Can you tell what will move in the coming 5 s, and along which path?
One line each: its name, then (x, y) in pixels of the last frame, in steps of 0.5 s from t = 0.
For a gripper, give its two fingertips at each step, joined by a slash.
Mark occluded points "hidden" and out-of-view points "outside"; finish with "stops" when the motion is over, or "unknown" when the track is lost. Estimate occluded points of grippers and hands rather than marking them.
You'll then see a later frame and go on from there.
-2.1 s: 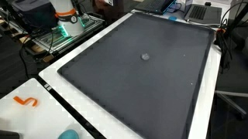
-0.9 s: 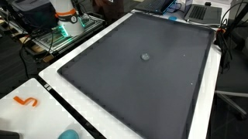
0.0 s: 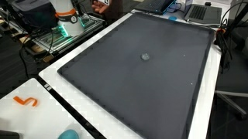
white scraper with markers: (104, 0) (104, 0) (105, 0) (114, 1) (136, 2) (146, 6) (156, 10) (165, 15) (170, 22) (166, 30) (168, 31)
gripper: outside outside outside outside outside (154, 9)/(154, 10) (163, 15)/(163, 15) (165, 15)/(165, 15) (170, 24)/(170, 24) (165, 33)/(165, 33) (168, 32)/(168, 32)

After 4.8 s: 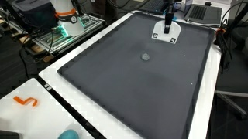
white scraper with markers: (167, 32) (171, 29) (176, 27) (176, 27) (174, 27) (170, 29) (164, 31) (154, 32) (151, 31) (146, 36) (143, 40)
gripper: (167, 33)/(167, 33) (172, 30)/(172, 30) (177, 29)/(177, 29) (177, 27)/(177, 27) (174, 29)/(174, 29) (170, 31)/(170, 31) (163, 33)/(163, 32) (154, 33)/(154, 33) (151, 32)/(151, 32) (145, 37)/(146, 36) (142, 41)/(142, 40)

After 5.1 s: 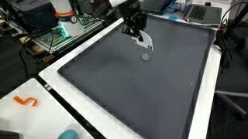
white scraper with markers: (143, 40) (141, 41) (142, 40) (146, 33) (152, 24) (157, 16) (158, 14) (154, 26) (151, 38) (150, 42) (149, 46)
gripper: (142, 41)/(142, 40) (140, 42)/(141, 42) (141, 42)/(142, 41) (147, 34)/(147, 34) (151, 26)/(152, 25) (157, 17)/(157, 17) (158, 16)/(158, 16) (152, 29)/(153, 29) (150, 39)/(151, 39) (149, 46)/(150, 46) (149, 49)/(149, 49)

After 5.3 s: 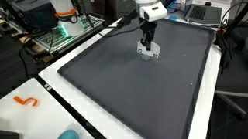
white scraper with markers: (149, 49) (148, 51) (148, 53) (145, 53) (143, 52) (140, 52) (138, 52) (136, 51) (135, 49) (137, 44) (141, 39)
gripper: (149, 50)/(149, 50) (148, 53)/(148, 52) (148, 54)/(148, 53) (146, 54)/(146, 54) (142, 54)/(143, 53) (139, 54)/(140, 54) (138, 54)/(138, 53) (136, 53)/(136, 52) (134, 50)/(134, 49) (137, 46)/(137, 46) (141, 39)/(142, 39)

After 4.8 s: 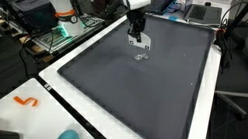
white scraper with markers: (139, 41) (142, 37) (146, 32) (152, 23) (157, 16) (161, 19) (163, 26) (161, 31) (159, 34) (158, 36) (161, 39)
gripper: (139, 42)/(140, 42) (142, 38)/(142, 38) (145, 36)/(145, 36) (151, 25)/(151, 25) (156, 16)/(156, 16) (161, 19)/(161, 19) (163, 27)/(163, 27) (161, 32)/(162, 32) (156, 35)/(157, 35) (156, 39)/(156, 39) (160, 40)/(160, 40)

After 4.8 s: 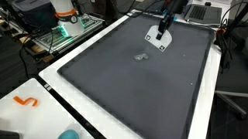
white scraper with markers: (158, 38) (164, 41) (166, 45) (164, 46) (156, 43) (149, 41) (146, 38) (144, 36) (145, 33) (146, 29) (148, 24)
gripper: (158, 39)/(158, 39) (163, 42)/(164, 42) (165, 46)/(165, 46) (163, 47)/(163, 47) (155, 45)/(155, 45) (148, 43)/(148, 42) (145, 40)/(145, 39) (143, 38)/(143, 38) (143, 35)/(143, 35) (146, 32)/(146, 31) (148, 27)/(148, 26)

